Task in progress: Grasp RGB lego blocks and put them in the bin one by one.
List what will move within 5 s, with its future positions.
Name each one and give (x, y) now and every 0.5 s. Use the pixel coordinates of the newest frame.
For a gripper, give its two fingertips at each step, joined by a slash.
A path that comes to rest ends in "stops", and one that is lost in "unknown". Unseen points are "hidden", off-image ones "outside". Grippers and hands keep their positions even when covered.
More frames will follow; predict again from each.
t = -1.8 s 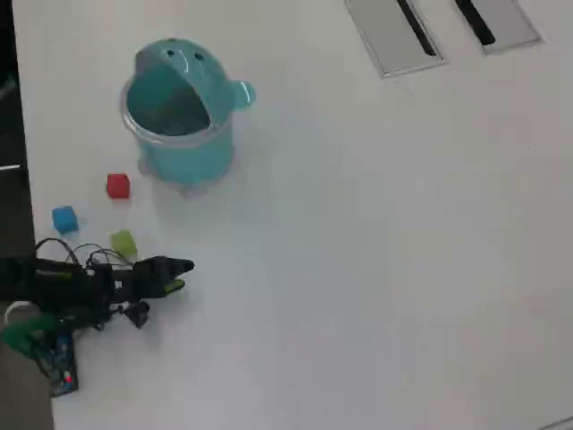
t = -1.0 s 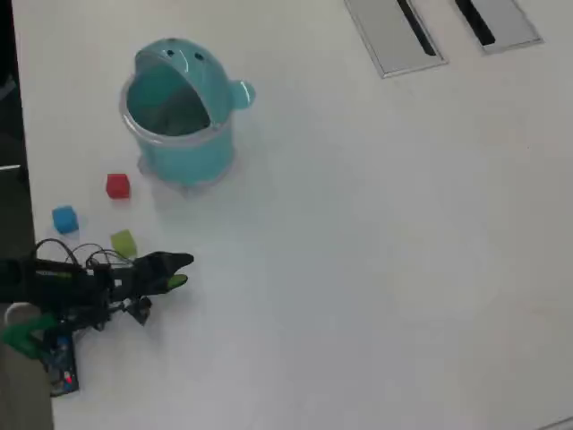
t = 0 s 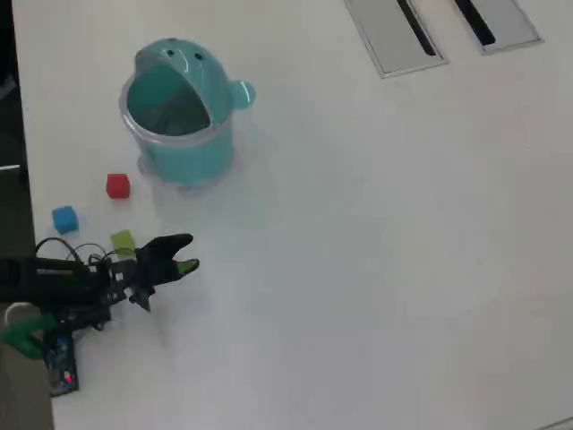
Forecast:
red block: (118, 186) (118, 186) (118, 186) (118, 186) (118, 186) (118, 186) (116, 182) (110, 168) (97, 130) (129, 96) hidden
gripper: (196, 241)/(198, 255) (193, 191)/(200, 209) (143, 163)/(159, 175) (95, 172)/(114, 173) (99, 185)/(116, 184) (107, 187)/(122, 186) (111, 180)/(121, 179) (105, 172)/(115, 172) (93, 126)/(104, 126) (125, 90)/(135, 92) (146, 86)/(158, 88)

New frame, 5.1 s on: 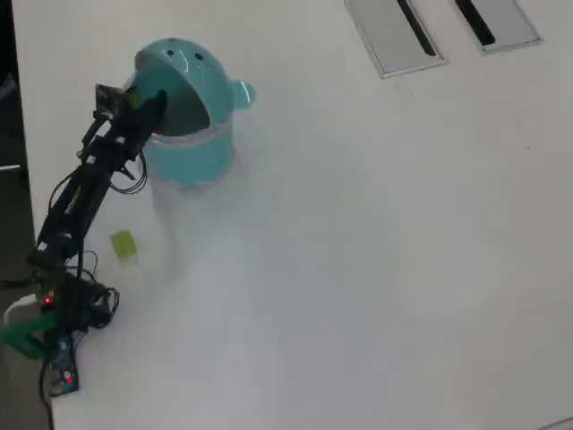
green block: (124, 244) (124, 244) (124, 244) (124, 244) (124, 244) (122, 240) (121, 223) (119, 156) (117, 90) hidden hidden
gripper: (146, 88)/(159, 91) (132, 114)/(147, 116) (124, 170)/(139, 172) (119, 219)/(134, 221) (111, 241)/(126, 242) (116, 247)/(127, 248) (116, 233)/(125, 234) (105, 165)/(116, 168) (115, 83)/(127, 87) (136, 83)/(147, 84) (126, 82)/(142, 83)

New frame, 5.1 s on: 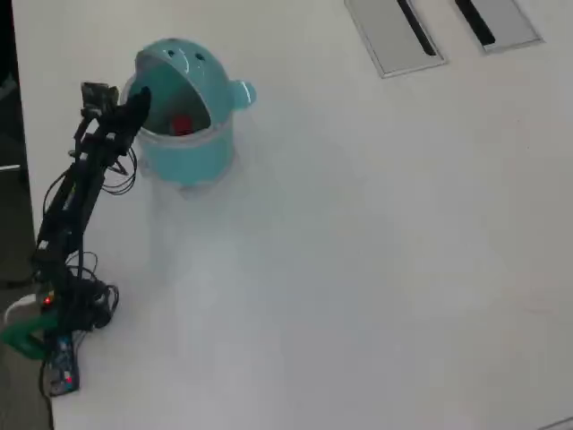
blue block: hidden hidden hidden hidden (64, 219) (64, 219) hidden hidden (98, 139) (135, 105) (150, 105)
gripper: (124, 86)/(140, 87) (91, 114)/(109, 112) (65, 158)/(84, 154) (50, 199)/(70, 194) (53, 220)/(72, 214) (53, 226)/(71, 220) (55, 220)/(67, 216) (54, 190)/(65, 188) (89, 123)/(101, 124) (134, 96)/(145, 100) (151, 95)/(163, 98)

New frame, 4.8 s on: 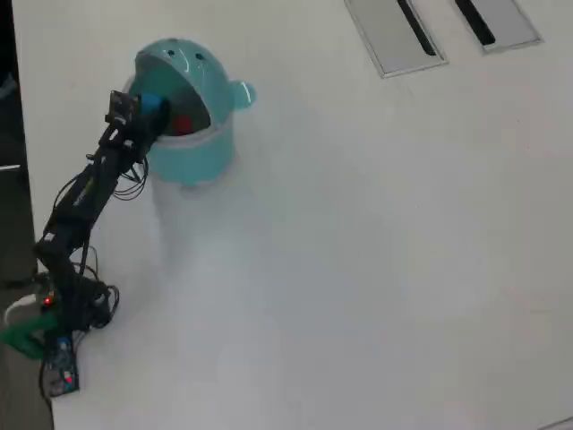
gripper: (151, 95)/(161, 98) (144, 90)/(159, 93) (129, 99)/(145, 104) (123, 122)/(143, 130) (134, 118)/(154, 132) (152, 132)/(172, 148) (173, 177)/(190, 191) (177, 213)/(190, 225) (169, 226)/(181, 237) (173, 231)/(184, 242) (192, 249)/(190, 261)

